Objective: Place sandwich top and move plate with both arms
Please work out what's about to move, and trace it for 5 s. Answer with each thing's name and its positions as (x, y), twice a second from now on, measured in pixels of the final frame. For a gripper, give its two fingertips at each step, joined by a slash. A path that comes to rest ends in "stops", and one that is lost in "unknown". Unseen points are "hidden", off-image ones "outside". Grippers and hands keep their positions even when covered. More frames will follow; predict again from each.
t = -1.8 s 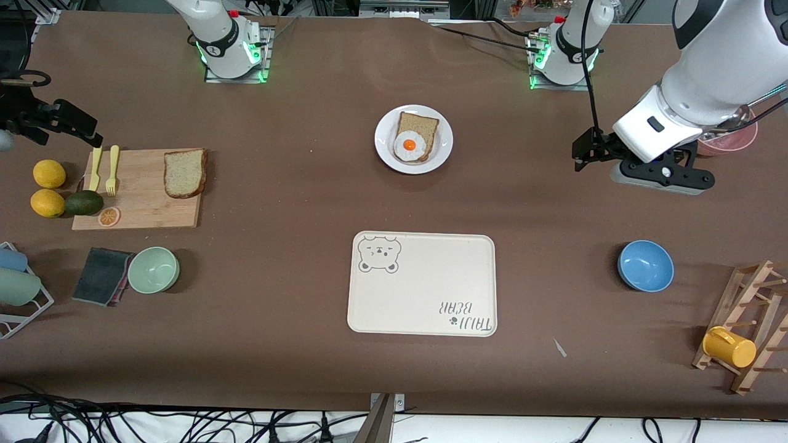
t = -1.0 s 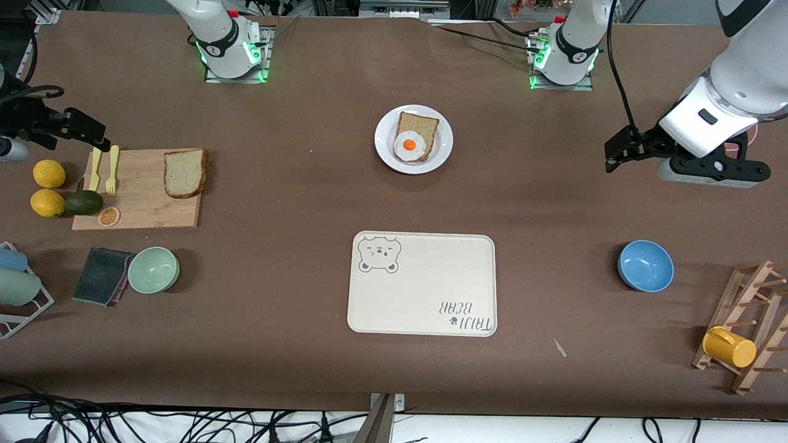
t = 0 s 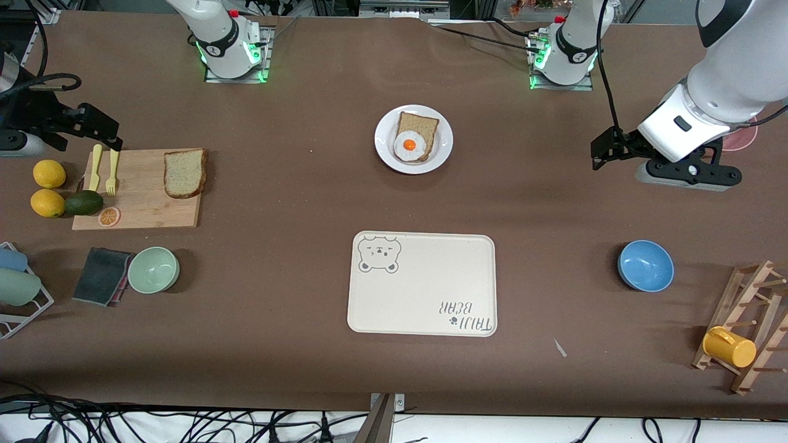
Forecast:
robot's left gripper: (596, 164)/(644, 171) (595, 164)/(643, 170) (595, 164)/(643, 170) (595, 164)/(642, 170) (592, 161)/(639, 168) (588, 160)/(636, 167) (588, 160)/(636, 167) (588, 160)/(636, 167) (587, 160)/(634, 167) (574, 155)/(622, 164) (574, 155)/(622, 164)
robot's right gripper: (67, 147)/(118, 147) (76, 150)/(126, 150) (76, 149)/(126, 148) (83, 151)/(132, 152) (142, 190)/(183, 189) (175, 188)/(211, 190) (184, 177)/(219, 180) (185, 176)/(214, 180) (184, 175)/(209, 177) (188, 175)/(207, 177) (186, 175)/(193, 176)

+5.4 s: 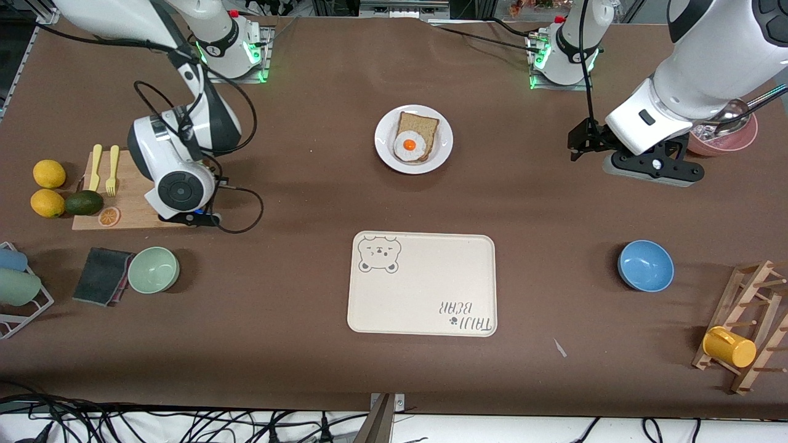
plain bread slice: hidden hidden (385, 126) (401, 127) (409, 131) (407, 135) (403, 139) stops
robot's left gripper: (574, 155)/(622, 164) (574, 155)/(622, 164) (575, 156)/(623, 164) (577, 156)/(624, 165) (576, 156)/(624, 165) (576, 156)/(624, 165) (576, 154)/(623, 162) (556, 146)/(599, 156) (503, 150)/(535, 166) (469, 169)/(490, 184) (449, 151)/(465, 168)
robot's right gripper: (199, 175)/(204, 176) (285, 157)/(289, 157) (366, 131)/(371, 133) (404, 135)/(408, 137) (410, 129)/(413, 131) (406, 136)/(411, 138) (403, 134)/(429, 145) (375, 168)/(407, 183) (334, 205)/(365, 223) (289, 208)/(326, 221) (208, 208)/(250, 216)

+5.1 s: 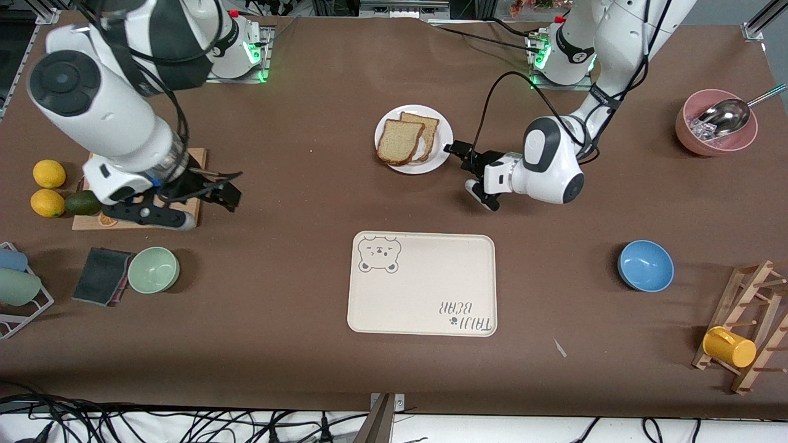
plain bread slice: (399, 141) (399, 141) (399, 141) (396, 140) (395, 181) (398, 228) (416, 272) (430, 291) (437, 293) stops
white round plate: (414, 139) (414, 139) (414, 139) (411, 137) (411, 175) (413, 218) (428, 260) (442, 277) (448, 281) stops
sandwich base bread slice: (416, 137) (416, 137) (416, 137) (413, 134) (411, 171) (412, 213) (426, 253) (438, 270) (445, 273) stops
fried egg: (410, 145) (410, 145) (410, 145) (408, 144) (409, 182) (413, 226) (429, 267) (442, 283) (448, 287) stops
robot's left gripper: (446, 148)/(461, 164) (448, 144)/(457, 156) (437, 141)/(446, 152) (440, 145)/(440, 146) (452, 163)/(453, 163) (448, 216)/(448, 217) (465, 257)/(465, 257) (474, 267)/(475, 267) (480, 271)/(484, 272) (510, 271)/(530, 280) (549, 253)/(582, 265)
robot's right gripper: (189, 201)/(232, 208) (117, 169)/(163, 177) (87, 139)/(134, 148) (84, 138)/(132, 142) (94, 148)/(140, 149) (97, 151)/(142, 151) (86, 153)/(134, 155) (91, 152)/(139, 153) (90, 151)/(138, 152) (98, 154)/(145, 155) (98, 154)/(145, 155)

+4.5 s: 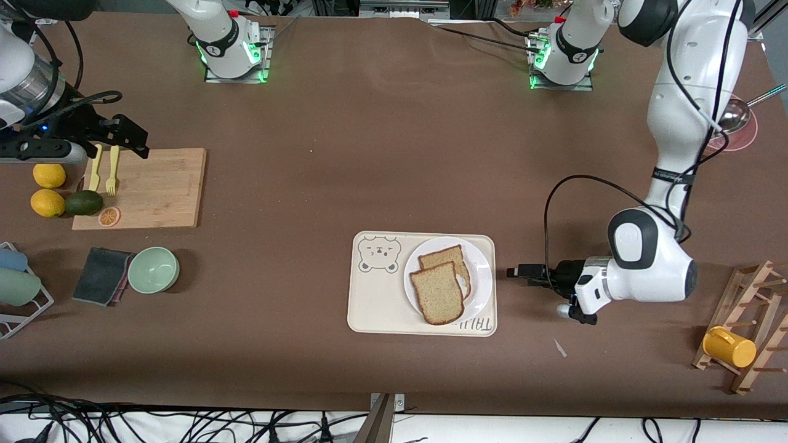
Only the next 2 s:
robot's left gripper: (507, 272)/(526, 280) (546, 255)/(578, 267) (588, 218)/(632, 227) (635, 163)/(688, 166) (617, 142)/(667, 145)

